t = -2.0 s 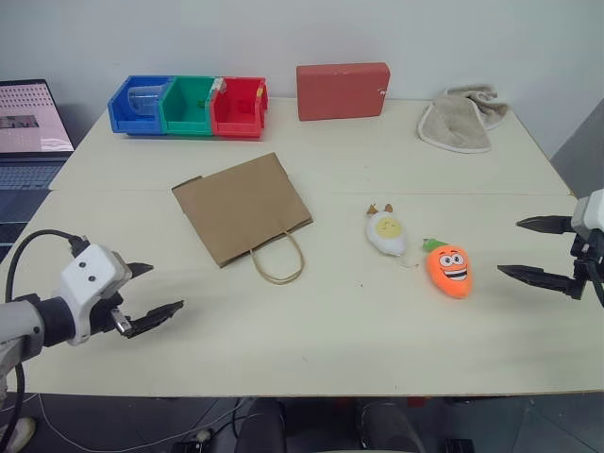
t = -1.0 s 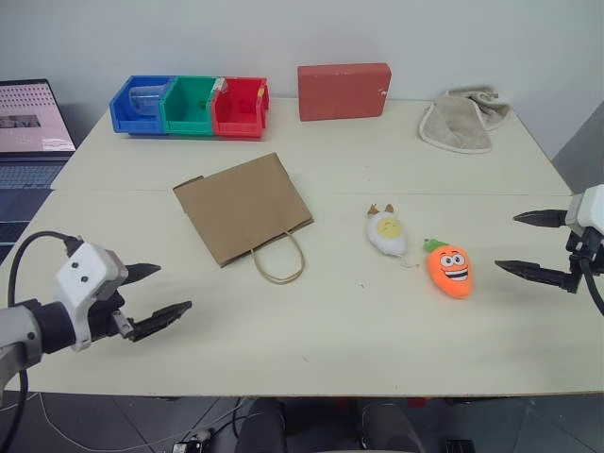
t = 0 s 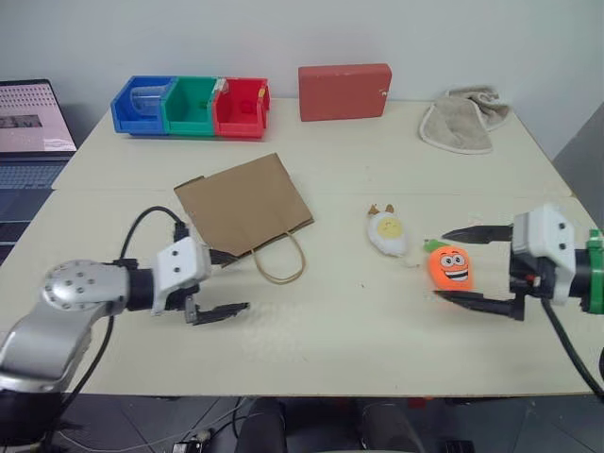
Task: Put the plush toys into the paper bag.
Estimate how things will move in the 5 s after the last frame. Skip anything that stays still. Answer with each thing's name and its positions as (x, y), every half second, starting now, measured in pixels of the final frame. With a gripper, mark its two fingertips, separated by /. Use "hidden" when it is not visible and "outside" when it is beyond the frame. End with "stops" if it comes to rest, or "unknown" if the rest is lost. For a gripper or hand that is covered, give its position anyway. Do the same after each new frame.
brown paper bag: (244, 210) (244, 210) (244, 210) (247, 215) (250, 217) (253, 217) (250, 206) (253, 204) (256, 206) stops
white fried egg plush toy: (386, 231) (386, 231) (386, 231) (386, 231) (386, 231) (386, 231) (386, 231) (386, 231) (384, 231) (380, 232) (340, 230)
left gripper: (238, 258)/(249, 305) (277, 248)/(284, 290) (286, 271)/(289, 277) (297, 247)/(299, 251) (301, 219)/(304, 224) (295, 203)/(297, 208) (263, 117)/(266, 123) (276, 148)/(278, 153) (291, 179)/(293, 184) (299, 193)/(301, 197) (297, 188)/(299, 193)
right gripper: (442, 236)/(433, 292) (392, 257)/(387, 315) (388, 263)/(384, 322) (366, 262)/(360, 296) (289, 235)/(287, 239) (259, 238)/(257, 243) (272, 240)/(267, 247) (286, 230)/(275, 245) (324, 221)/(308, 248) (387, 225)/(369, 251) (342, 222)/(327, 244)

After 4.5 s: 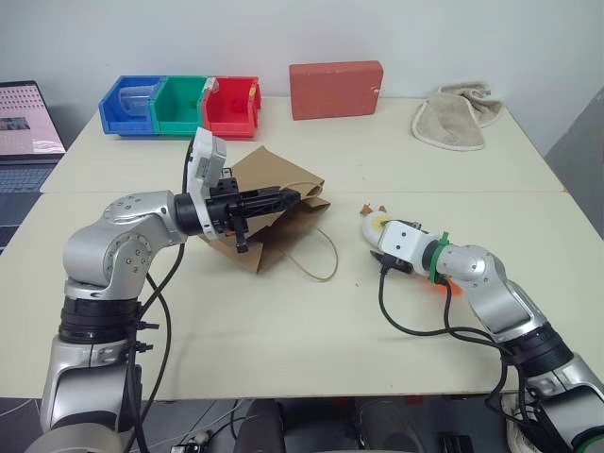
white fried egg plush toy: (380, 232) (340, 230) (299, 227) (265, 222) (266, 232) stops
orange carrot plush toy: (448, 269) (448, 269) (448, 269) (448, 269) (448, 269) (448, 269) (452, 266) (403, 246) (339, 222) (307, 215) (282, 210)
left gripper: (299, 193)/(301, 197) (297, 188)/(299, 193) (296, 183)/(297, 188) (288, 175)/(290, 178) (293, 170)/(294, 175) (294, 172)/(296, 176) (294, 175)/(296, 179) (292, 171)/(294, 176) (290, 166)/(292, 171) stops
right gripper: (387, 225)/(369, 251) (342, 222)/(327, 244) (298, 219)/(286, 237) (261, 213)/(249, 227) (274, 209)/(258, 239) (357, 215)/(347, 264) (451, 252)/(437, 293) (403, 236)/(394, 260) (342, 214)/(335, 229) (310, 205)/(303, 225) (285, 195)/(277, 222)

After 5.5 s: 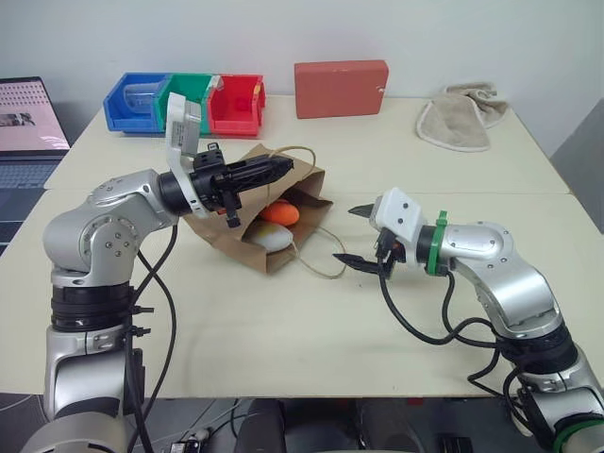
brown paper bag: (259, 207) (258, 207) (259, 206) (311, 190) (311, 193) (312, 193) (314, 193) (311, 195) stops
white fried egg plush toy: (268, 236) (268, 236) (267, 233) (302, 207) (302, 210) stops
orange carrot plush toy: (277, 212) (277, 212) (277, 208) (321, 191) stops
left gripper: (292, 160)/(293, 165) (292, 160)/(293, 165) (285, 143)/(287, 148) (288, 97)/(291, 102) (279, 115)/(293, 126) (253, 167)/(270, 187) (261, 176)/(284, 200) (264, 188)/(282, 218) (260, 196)/(279, 224) (261, 197)/(281, 226) (214, 216)/(234, 243)
right gripper: (347, 210)/(332, 255) (334, 236)/(317, 258) (341, 233)/(339, 237) (376, 150)/(373, 155) (384, 133)/(361, 145) (404, 171)/(383, 210) (393, 195)/(375, 238) (384, 201)/(368, 245) (361, 193)/(339, 231) (338, 190)/(313, 225) (374, 184)/(350, 226)

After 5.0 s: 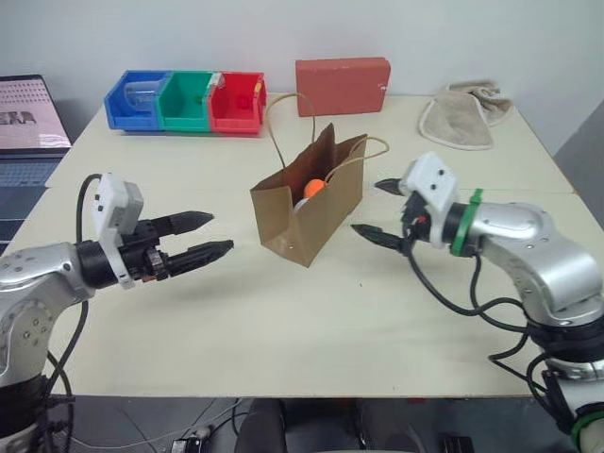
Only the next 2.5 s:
brown paper bag: (310, 195) (312, 195) (321, 194) (331, 192) (355, 213) (366, 226)
left gripper: (214, 216)/(234, 243) (290, 213)/(316, 236) (300, 212)/(317, 224) (304, 210)/(309, 212) (314, 218)/(318, 222) (318, 221)/(321, 224)
right gripper: (374, 184)/(350, 226) (380, 193)/(361, 241) (382, 199)/(364, 248) (386, 203)/(369, 252) (432, 215)/(409, 265) (455, 224)/(429, 274)

